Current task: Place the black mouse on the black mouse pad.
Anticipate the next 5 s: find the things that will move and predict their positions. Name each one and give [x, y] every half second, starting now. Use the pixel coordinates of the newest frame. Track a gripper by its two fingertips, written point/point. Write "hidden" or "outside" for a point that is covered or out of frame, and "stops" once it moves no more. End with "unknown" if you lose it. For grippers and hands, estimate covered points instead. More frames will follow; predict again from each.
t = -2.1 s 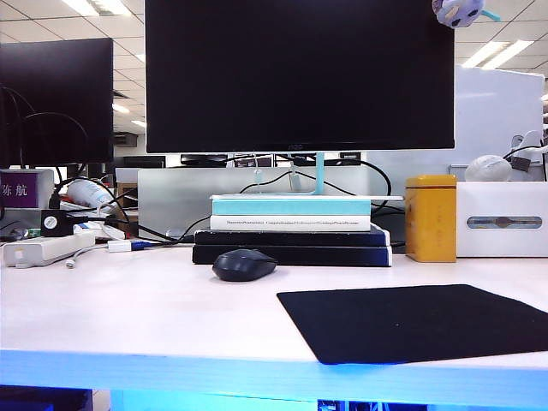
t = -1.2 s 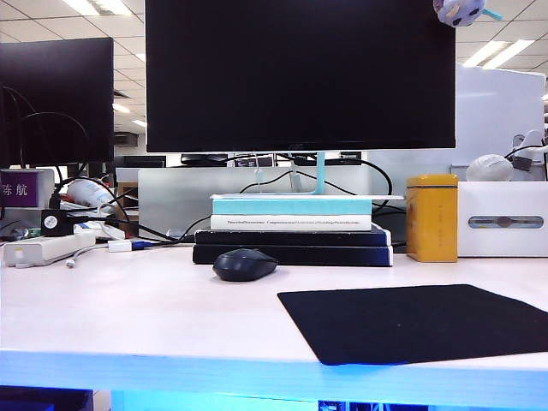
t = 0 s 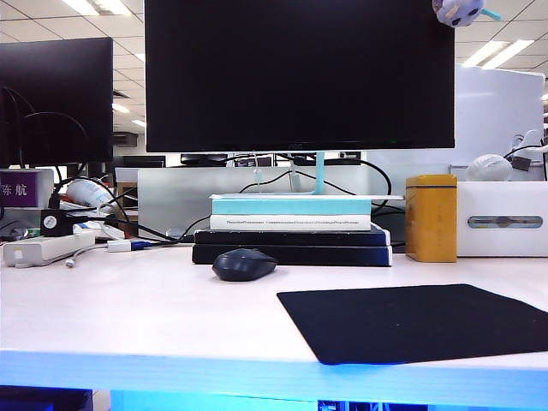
black computer mouse: [244, 265] [244, 265] [244, 265] [244, 265] [244, 265] [244, 265] [244, 263] [246, 259] [275, 215] [357, 171] [405, 213]
robot's left gripper: outside outside [192, 37]/[194, 35] [226, 156]/[228, 155] [218, 209]/[267, 192] [231, 238]/[283, 229] [231, 257]/[283, 252] [237, 267]/[274, 264] [254, 213]/[289, 203] [337, 189]/[371, 174] [394, 215]/[436, 213]

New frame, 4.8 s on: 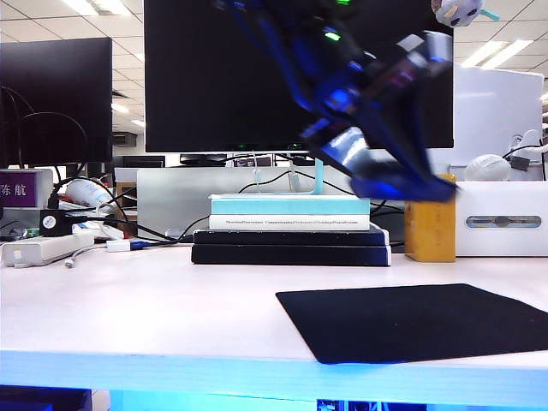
black computer mouse: [402, 182] [407, 246] [405, 288] [400, 296] stops
robot's left gripper: [385, 191]/[425, 180] [392, 246]/[434, 248] [391, 272]/[440, 277] [386, 203]/[394, 203] outside outside outside [25, 125]/[28, 125] [17, 232]/[20, 232] outside/[2, 284] [0, 281]/[3, 282]

